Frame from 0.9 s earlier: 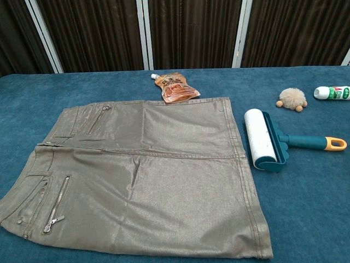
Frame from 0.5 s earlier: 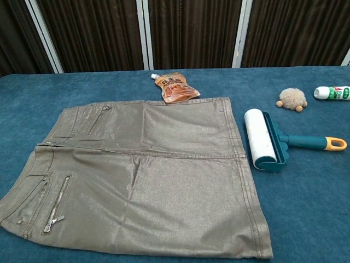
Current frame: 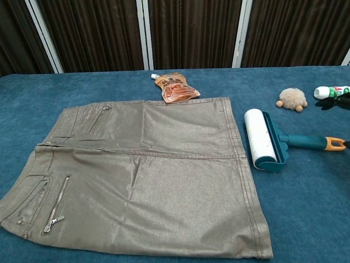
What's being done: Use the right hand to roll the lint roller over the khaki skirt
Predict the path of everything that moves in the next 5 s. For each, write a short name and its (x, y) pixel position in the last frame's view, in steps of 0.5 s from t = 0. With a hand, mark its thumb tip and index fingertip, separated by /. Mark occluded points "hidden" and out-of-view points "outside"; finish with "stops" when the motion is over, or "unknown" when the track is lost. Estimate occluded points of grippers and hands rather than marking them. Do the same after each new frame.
teal lint roller: (281, 141) (281, 141) (280, 140) (267, 129) (215, 128) (191, 152) (212, 157) (240, 145) (201, 179) (188, 187) (244, 145)
right robot hand: (344, 144)/(322, 108) (315, 152)/(296, 123) (310, 148)/(295, 132) (299, 129)/(286, 117) (252, 116)/(236, 106) (227, 135)/(210, 126) (244, 139)/(227, 132) (269, 126)/(252, 119) (229, 150)/(212, 144) (215, 155)/(197, 150) (270, 123)/(254, 119)

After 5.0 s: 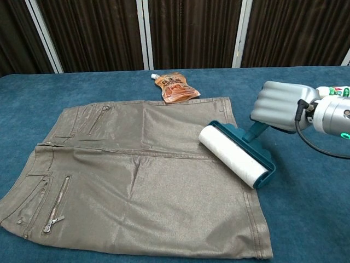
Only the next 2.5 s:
teal lint roller: (244, 145) (219, 166) (187, 193) (229, 163) (273, 148) (300, 140)
right robot hand: (270, 123)/(254, 119) (246, 140)/(229, 136) (215, 163)/(198, 158) (257, 140)/(237, 132) (310, 142)/(275, 118) (341, 142)/(298, 109)

